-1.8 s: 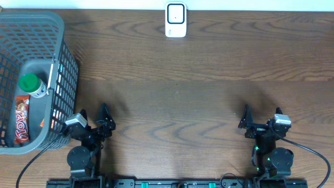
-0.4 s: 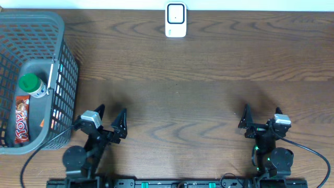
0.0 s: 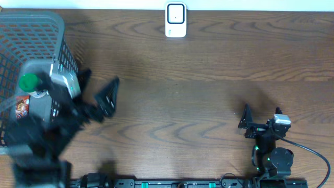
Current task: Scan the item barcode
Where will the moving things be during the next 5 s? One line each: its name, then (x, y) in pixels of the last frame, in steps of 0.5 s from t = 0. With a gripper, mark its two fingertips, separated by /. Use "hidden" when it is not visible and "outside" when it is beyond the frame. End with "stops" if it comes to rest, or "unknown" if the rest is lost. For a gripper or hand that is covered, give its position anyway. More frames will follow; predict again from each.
white jar with green lid: (33, 86) (33, 86) (33, 86) (33, 86) (33, 86) (33, 90) (32, 96) (34, 98) stops
robot's left gripper: (90, 69)/(115, 76) outside/(8, 37) outside/(15, 67) (4, 87)/(26, 77) (19, 86)/(40, 78) (27, 89)/(47, 82) (27, 93)/(47, 86) (29, 99)/(49, 93) (31, 97)/(47, 93) (28, 94)/(46, 89) (31, 101)/(52, 94)

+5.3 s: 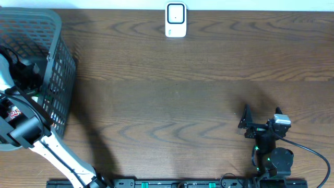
white jar with green lid: (35, 99) (33, 99) (21, 76) (22, 55) (119, 41) (181, 55) (206, 75) (203, 85) (201, 87) stops
robot's left gripper: (32, 103)/(53, 96) (38, 107)/(53, 103) (19, 90)/(36, 84) (6, 44)/(28, 36) (120, 32)/(137, 42) (183, 49)/(193, 62) (210, 71)/(216, 81) (209, 80)/(213, 90) (208, 78)/(213, 91) (203, 74)/(209, 88) (171, 45)/(190, 67)

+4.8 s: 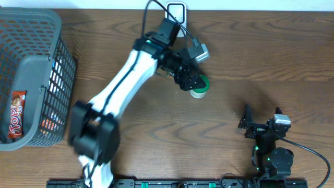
small orange packet: (49, 124) (49, 124) (49, 124) (49, 124) (49, 125) (50, 125) hidden (116, 72) (138, 82) (160, 92) (164, 95)
robot's left gripper: (196, 66)/(204, 85) (39, 39)/(76, 28) outside/(8, 77) (19, 122)/(38, 101) (41, 130)/(59, 111) (46, 127)/(59, 112) (5, 103)/(21, 85) (46, 71)/(66, 59) (135, 79)/(153, 76) (154, 90)/(174, 88) (97, 45)/(129, 36)

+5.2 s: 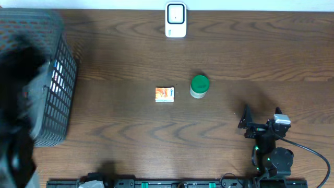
white and blue Panadol box: (56, 77) (56, 77) (56, 77) (56, 77) (55, 78) (54, 78) (46, 72) (26, 54) (49, 42) (121, 65) (140, 91)
robot's left gripper: outside/(12, 39) (6, 92)/(29, 73) (32, 77)/(57, 71) (44, 84)/(67, 79) (48, 86)/(70, 82) (51, 83)/(64, 81) (51, 86)/(61, 83) (18, 64)/(33, 59) (42, 53)/(60, 52) (126, 72)/(139, 77) (131, 85)/(142, 92)

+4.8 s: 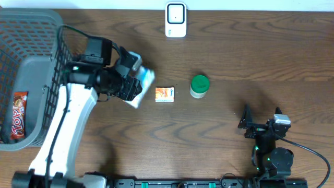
white and blue Panadol box: (140, 86) (141, 98) (141, 103) stops
red Top chocolate bar: (19, 115) (19, 115) (19, 115) hidden (19, 115) (19, 115) (19, 115) (22, 114) (24, 112) (18, 96) (21, 73)
robot's left gripper: (128, 86)/(140, 91) (134, 86)/(144, 93) (118, 68)/(141, 80) outside/(28, 61) outside/(17, 99) (5, 114)/(34, 106) (8, 123)/(34, 113) (18, 123)/(34, 114) (24, 118)/(30, 115) (22, 106)/(28, 102) (8, 70)/(16, 67)

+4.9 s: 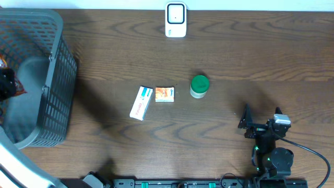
red Top chocolate bar: (10, 76) (62, 60) (114, 48) (146, 66) (161, 86) (172, 101) (177, 109) (182, 117) stops
robot's left gripper: (6, 76)/(14, 72) (55, 55)/(62, 55) (117, 59)/(122, 60) (156, 78)/(160, 78) (169, 91)/(172, 90) (167, 115)/(170, 114) (170, 115)/(175, 111) (168, 102)/(173, 96) (134, 84)/(159, 90) (91, 100)/(123, 105) (96, 97)/(127, 102)
robot's right gripper: (248, 105)/(275, 108) (248, 105)/(275, 108) (248, 105)/(275, 108) (248, 105)/(275, 108) (248, 105)/(275, 108) (248, 105)/(275, 108) (248, 105)/(275, 108) (248, 105)/(275, 108) (248, 105)/(275, 108) (246, 105)/(273, 107) (227, 109)/(251, 103)

